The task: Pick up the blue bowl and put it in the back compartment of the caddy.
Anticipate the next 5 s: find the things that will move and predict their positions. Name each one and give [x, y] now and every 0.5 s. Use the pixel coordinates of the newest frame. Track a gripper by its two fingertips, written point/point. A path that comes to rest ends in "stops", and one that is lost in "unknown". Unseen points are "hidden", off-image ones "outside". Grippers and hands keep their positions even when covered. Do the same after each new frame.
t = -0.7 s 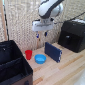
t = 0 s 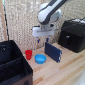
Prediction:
blue bowl: [40, 59] [40, 59] [40, 59] [40, 59] [39, 59] [39, 53] [39, 45] [38, 38] [32, 33] [22, 32] [12, 36]
navy blue notebook: [53, 52] [53, 52] [53, 52] [54, 52] [54, 52] [52, 53] [48, 56] [44, 60] stops
gripper: [47, 41]/[39, 42] [49, 49]/[41, 50] [50, 56]/[42, 57] [49, 60]/[41, 61] [47, 61]/[44, 61] [45, 55]/[45, 55] [46, 45]/[46, 45] [45, 37]/[45, 37] [39, 33]/[39, 33] [30, 31]/[30, 31] [19, 35]/[19, 35]

